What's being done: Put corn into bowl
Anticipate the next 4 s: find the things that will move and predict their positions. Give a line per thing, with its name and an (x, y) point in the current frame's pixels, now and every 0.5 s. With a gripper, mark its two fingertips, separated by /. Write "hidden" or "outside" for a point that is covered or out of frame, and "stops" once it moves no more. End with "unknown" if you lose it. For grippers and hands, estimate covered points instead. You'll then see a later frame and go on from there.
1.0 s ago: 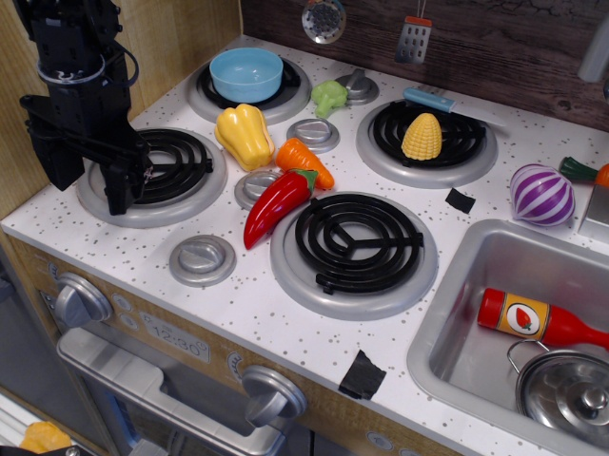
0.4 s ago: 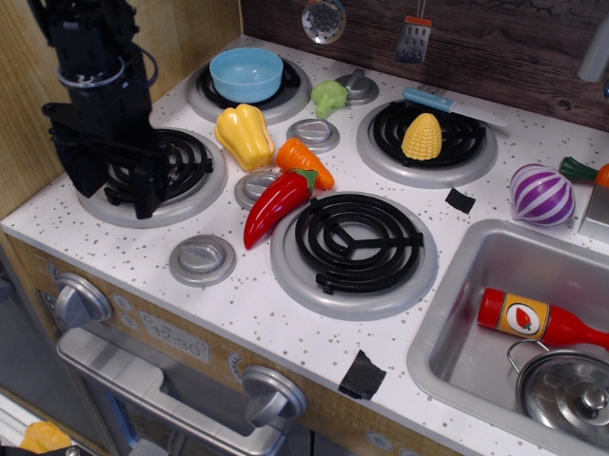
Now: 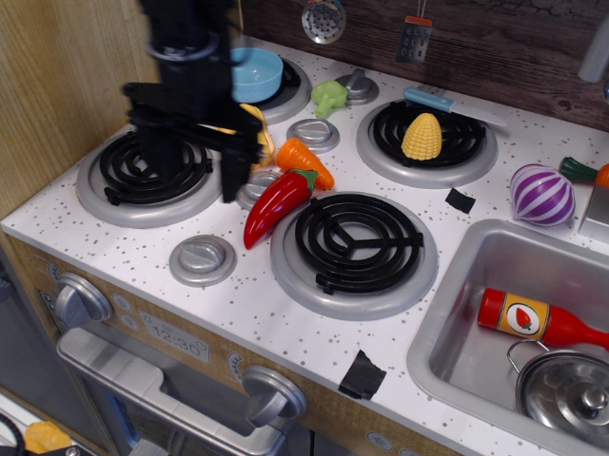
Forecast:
yellow toy corn: (422, 137) (422, 137) (422, 137) (422, 137) (422, 137) (403, 132) (337, 116) (246, 72) (231, 65)
black robot gripper: (167, 180)/(229, 200) (303, 147)/(367, 172) (373, 135)/(432, 161) (400, 136)/(456, 164) (397, 139)/(450, 164) (381, 132)/(421, 153) (317, 111)/(356, 132) (232, 71)/(263, 92) (219, 64)/(245, 84)

